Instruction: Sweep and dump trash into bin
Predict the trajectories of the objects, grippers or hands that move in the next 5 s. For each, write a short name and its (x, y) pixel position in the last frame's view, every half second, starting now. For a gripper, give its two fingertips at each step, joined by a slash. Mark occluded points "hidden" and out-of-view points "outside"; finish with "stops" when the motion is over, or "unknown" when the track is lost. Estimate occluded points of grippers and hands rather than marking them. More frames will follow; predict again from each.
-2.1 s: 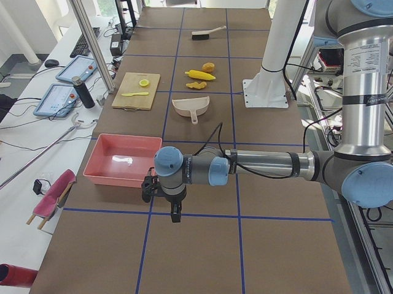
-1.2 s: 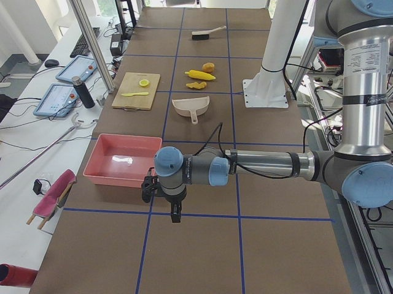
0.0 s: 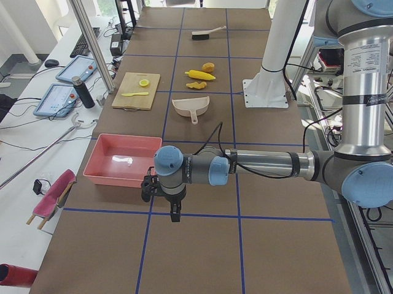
beige hand brush with black bristles: (206, 33) (206, 33) (206, 33) (206, 33) (206, 33) (206, 33) (206, 33) (204, 31) (201, 30) (196, 27) (192, 23)
robot's left gripper: (178, 217)/(179, 195) (177, 217)/(179, 195) (177, 217)/(179, 195) (177, 217)/(178, 195) (171, 205)/(174, 184) (158, 178)/(163, 159) (155, 150)/(164, 134) (161, 129)/(171, 116) (183, 110)/(195, 100) (187, 105)/(202, 99) (181, 111)/(197, 109)
robot's right gripper: (203, 8)/(203, 4) (211, 14)/(210, 10) (218, 22)/(217, 17) (222, 26)/(221, 21) (222, 29)/(221, 24) (221, 32)/(221, 27) (222, 33)/(221, 29) (221, 33)/(221, 31) (218, 33)/(218, 31) (211, 30)/(211, 28) (206, 26)/(206, 24)

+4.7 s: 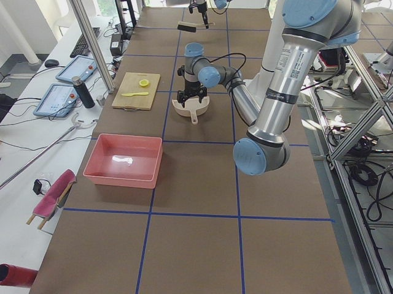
beige dustpan: (191, 108) (191, 108) (191, 108) (191, 108) (191, 108) (191, 108) (191, 107) (190, 104) (189, 102) (192, 98) (196, 95)
beige hand brush with black bristles: (193, 26) (190, 21) (191, 17) (197, 17) (203, 24) (209, 33) (212, 40) (212, 46) (212, 52) (214, 56) (215, 60)
robot's left gripper: (184, 107)/(199, 103) (180, 114)/(195, 112) (182, 115)/(197, 114) (185, 118)/(200, 116) (187, 122)/(202, 119) (191, 123)/(204, 120) (193, 122)/(204, 120) (197, 120)/(197, 120) (193, 113)/(193, 113) (196, 108)/(196, 108) (200, 106)/(200, 106)
robot's right gripper: (209, 29)/(209, 28) (205, 24)/(205, 23) (206, 22)/(206, 22) (214, 20)/(214, 20) (223, 24)/(223, 24) (229, 32)/(228, 32) (230, 39)/(230, 39) (229, 45)/(229, 44) (229, 51)/(228, 51) (231, 54)/(231, 54) (232, 57)/(232, 57)

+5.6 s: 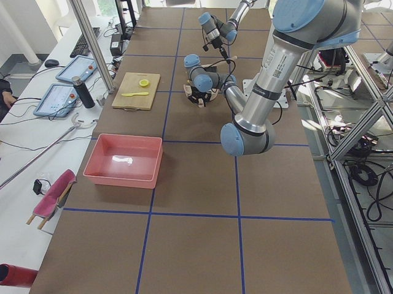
beige hand brush with black bristles: (216, 66) (213, 72) (213, 74) (212, 74) (212, 74) (212, 72) (199, 63) (194, 61) (196, 66) (200, 71) (203, 76)
robot's right gripper: (231, 64)/(231, 64) (228, 70)/(228, 69) (226, 73)/(226, 73) (226, 76)/(225, 75) (226, 75)/(226, 75) (225, 71)/(225, 71) (216, 63)/(216, 63) (210, 62)/(210, 61) (215, 68)/(215, 67) (218, 71)/(218, 71) (221, 76)/(220, 75)

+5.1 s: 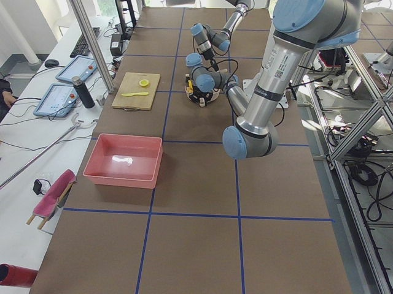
beige dustpan: (202, 94) (200, 92) (197, 90) (192, 86) (179, 79) (165, 72) (152, 73) (142, 84) (137, 94) (132, 105) (129, 117)
beige hand brush with black bristles: (204, 77) (199, 72) (194, 67) (190, 60) (185, 47) (179, 34) (178, 25) (182, 25) (187, 30) (191, 34) (193, 34)
yellow corn cob: (193, 87) (192, 85) (191, 83) (188, 80) (176, 72) (165, 64) (152, 65) (141, 75) (134, 84) (128, 94) (124, 108)
brown potato: hidden hidden hidden hidden hidden hidden (163, 64) (153, 71) (148, 79) (142, 87) (139, 98)
tan ginger root: hidden hidden hidden hidden hidden hidden (148, 70) (138, 80) (132, 90) (126, 101) (124, 114)
robot's left gripper: (203, 105)/(203, 105) (201, 102)/(201, 102) (199, 101)/(199, 101) (197, 98)/(198, 98) (196, 91)/(197, 91) (184, 84)/(184, 84) (170, 87)/(170, 87) (162, 94)/(162, 94) (158, 100)/(158, 100) (157, 111)/(158, 111) (156, 120)/(157, 120)
robot's right gripper: (221, 76)/(221, 76) (221, 76)/(220, 76) (214, 71)/(214, 70) (204, 60)/(205, 60) (192, 44)/(194, 43) (192, 34)/(192, 34) (194, 31)/(194, 30) (200, 24)/(200, 23) (206, 29)/(206, 27) (206, 36)/(206, 34) (209, 36)/(208, 34)

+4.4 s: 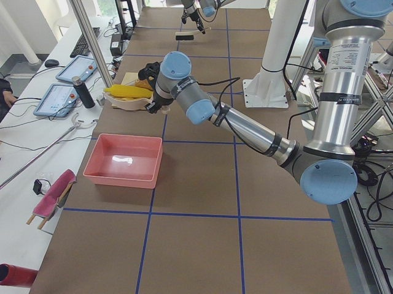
beige dustpan: (132, 102) (129, 114) (127, 127) (129, 141) (131, 155) (133, 163) (135, 167) (137, 171) (137, 169) (138, 148) (140, 120)
yellow corn cob: (128, 92) (125, 105) (121, 119) (123, 132) (124, 146) (120, 155) (113, 162) (105, 169) (105, 172) stops
brown potato: (143, 85) (140, 96) (136, 108) (137, 121) (138, 134) (136, 142) (132, 146) (128, 150) stops
tan ginger root: (127, 98) (124, 111) (122, 125) (123, 139) (124, 152) (126, 160) (128, 164) (129, 168) stops
robot's left gripper: (157, 109)/(158, 109) (156, 118)/(157, 117) (157, 128)/(157, 128) (156, 139)/(156, 139) (161, 153)/(161, 152) (161, 163)/(161, 163) (156, 169)/(157, 169) (160, 169)/(160, 169) (161, 167)/(161, 167) (157, 157)/(158, 157) (157, 128)/(157, 127)
robot's right gripper: (206, 35)/(206, 33) (208, 36)/(208, 34) (211, 33)/(211, 31) (210, 31)/(210, 30) (207, 32)/(207, 30) (205, 33)/(205, 32) (205, 34)/(205, 33) (205, 36)/(205, 34) (205, 36)/(205, 32) (201, 32)/(201, 27) (194, 16)/(195, 10)

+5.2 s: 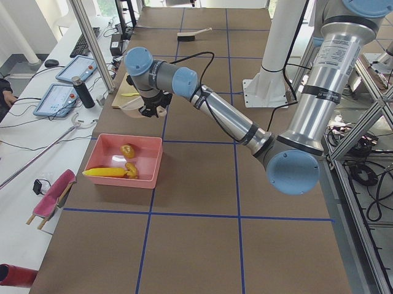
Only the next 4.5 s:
beige dustpan: (141, 107) (163, 100) (179, 98) (185, 107) (186, 113) (187, 118) stops
robot's left gripper: (161, 113)/(161, 113) (177, 103)/(177, 103) (183, 112)/(183, 112) (188, 120)/(188, 120) (189, 126)/(189, 126) (185, 129)/(191, 128) (180, 125)/(196, 123) (176, 123)/(191, 114) (159, 140)/(170, 127) (157, 165)/(164, 148)
robot's right gripper: (196, 8)/(197, 2) (204, 5)/outside (204, 6)/(206, 0) (204, 7)/(205, 1) stops

